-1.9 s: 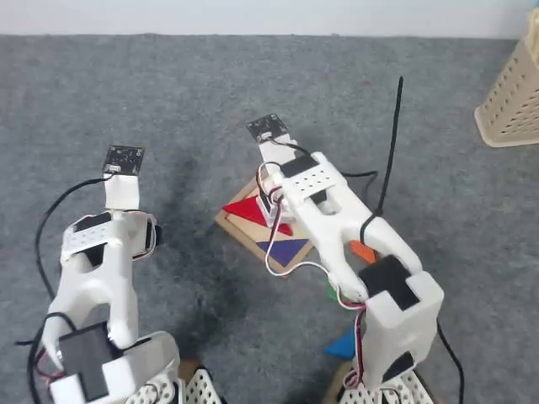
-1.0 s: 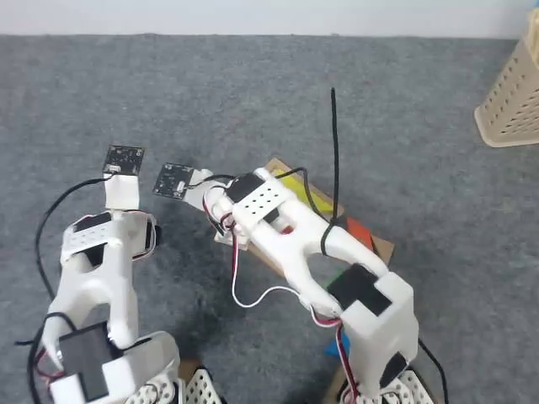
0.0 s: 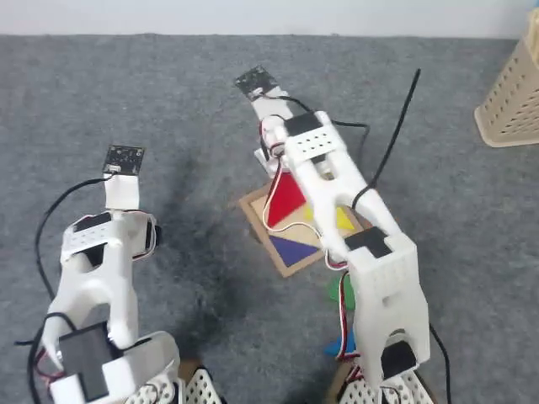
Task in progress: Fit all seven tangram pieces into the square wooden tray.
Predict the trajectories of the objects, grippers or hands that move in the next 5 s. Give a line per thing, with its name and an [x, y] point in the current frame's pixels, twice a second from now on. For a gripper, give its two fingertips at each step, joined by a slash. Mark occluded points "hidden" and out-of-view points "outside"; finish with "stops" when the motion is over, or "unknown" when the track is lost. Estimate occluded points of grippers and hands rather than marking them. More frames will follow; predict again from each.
square wooden tray: [302, 217] [322, 229] [325, 237] [326, 238] [326, 238] [319, 233] [301, 223] [291, 222] stops
large red triangle: [286, 198] [311, 205] [315, 207] [316, 207] [316, 207] [306, 205] [280, 204] [267, 207] stops
large yellow triangle: [325, 208] [345, 225] [350, 235] [351, 237] [351, 236] [342, 228] [320, 208] [309, 203] stops
purple triangle: [291, 250] [301, 260] [302, 264] [302, 265] [302, 265] [301, 263] [298, 257] stops
orange parallelogram: [375, 269] [381, 290] stops
green square: [344, 291] [346, 292] [348, 300] stops
right gripper: [294, 168]/[286, 173] [334, 167]/[324, 169] [352, 173]/[343, 172] [354, 205]/[345, 205] [359, 206]/[349, 207] [349, 195]/[340, 197] [312, 179]/[303, 182] [270, 173]/[262, 178] [261, 175]/[254, 181] [276, 186]/[268, 191] [305, 206]/[296, 210]

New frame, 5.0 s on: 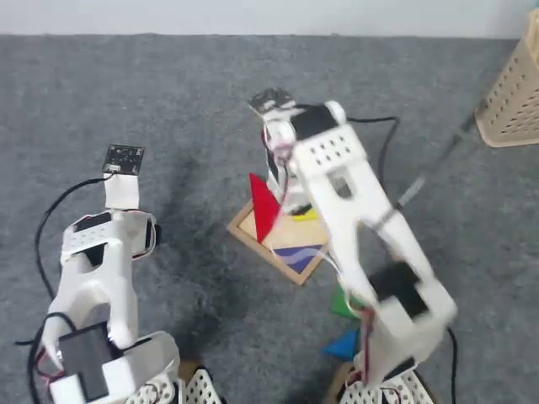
square wooden tray: [291, 222] [291, 222] [291, 222] [291, 222] [291, 222] [291, 222] [290, 221] [296, 206] stops
large yellow triangle: [309, 203] [309, 203] [309, 203] [309, 203] [309, 203] [309, 203] [307, 201] [296, 183] stops
purple triangle: [296, 257] [296, 257] [296, 257] [296, 257] [296, 257] [296, 257] [296, 255] [323, 230] stops
right gripper: [305, 206]/[296, 210] [291, 236]/[283, 242] [255, 201]/[248, 207] [277, 187]/[269, 192] [303, 181]/[295, 184] [329, 222]/[320, 224] [332, 231]/[323, 233] [341, 194]/[332, 196] [332, 192]/[323, 194] [300, 193]/[291, 196] [328, 183]/[319, 186]

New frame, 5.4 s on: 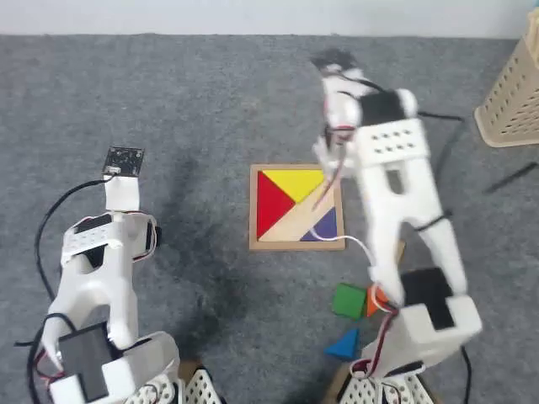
orange parallelogram: [382, 292] [382, 292] [382, 292] [382, 292] [382, 292] [382, 292] [376, 294] [376, 296] [378, 298] [392, 267] [387, 238]
green square: [349, 301] [349, 301] [349, 301] [349, 301] [349, 301] [349, 301] [349, 299] [349, 298] [349, 299] [338, 294] [338, 294]
right gripper: [350, 175]/[341, 178] [406, 257]/[397, 261] [405, 269]/[396, 274] [399, 254]/[391, 259] [398, 277]/[388, 284] [395, 278]/[381, 288] [400, 248]/[383, 256] [393, 262]/[376, 271] [383, 288]/[365, 300] [398, 259]/[380, 268] [396, 230]/[377, 237]

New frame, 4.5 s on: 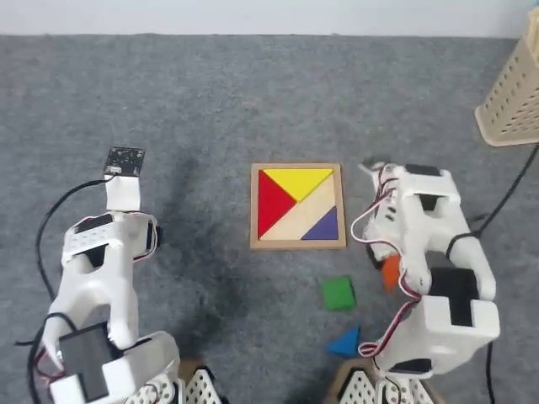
orange parallelogram: [392, 267] [387, 238] [337, 194] [326, 192] [321, 193] [295, 192] [293, 197] [294, 205] [296, 217] [292, 210] [298, 214]
right gripper: [398, 259]/[380, 268] [396, 230]/[377, 237] [345, 186]/[327, 191] [335, 184]/[316, 190] [329, 187]/[311, 193] [298, 183]/[284, 198] [290, 192]/[283, 214] [291, 202]/[284, 225] [291, 215]/[285, 238] [286, 206]/[281, 227] [293, 216]/[288, 234]

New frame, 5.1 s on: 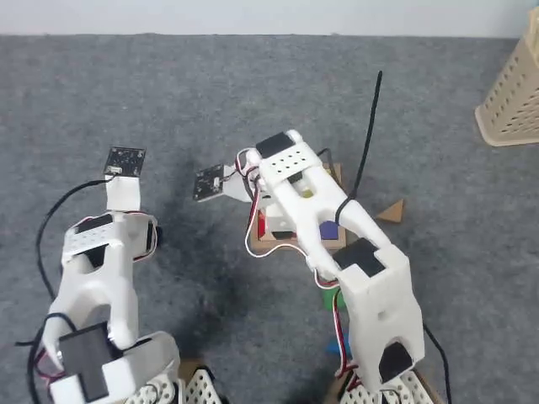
orange parallelogram: [299, 215] [294, 219] [288, 224] [294, 221] [305, 210] [325, 189] stops
right gripper: [294, 218]/[289, 236] [294, 212]/[289, 227] [291, 208]/[286, 219] [292, 212]/[285, 222] [303, 205]/[294, 212] [325, 186]/[314, 189] [323, 189]/[312, 191] [324, 189]/[313, 190] [328, 185]/[317, 188] [318, 185]/[308, 188] [289, 189]/[279, 193]

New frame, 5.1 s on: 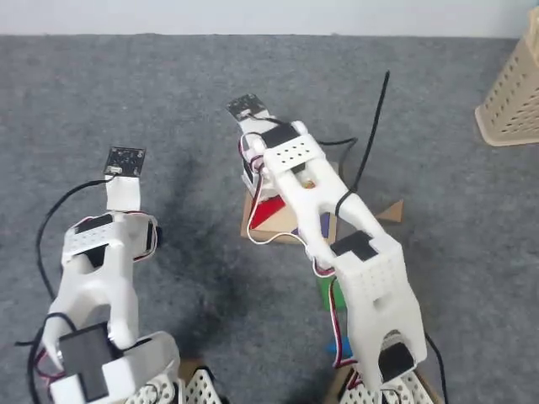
small brown triangle: [392, 214] [392, 214] [392, 214] [392, 213] [385, 207] [365, 194] [315, 195] [307, 204] [297, 213] stops
right gripper: [283, 190]/[274, 194] [298, 171]/[289, 175] [363, 170]/[349, 172] [407, 205]/[389, 204] [396, 202]/[379, 200] [372, 182]/[357, 182] [318, 181]/[302, 186] [319, 184]/[302, 189] [315, 189]/[297, 194] [304, 203]/[291, 208] [302, 210]/[291, 215]

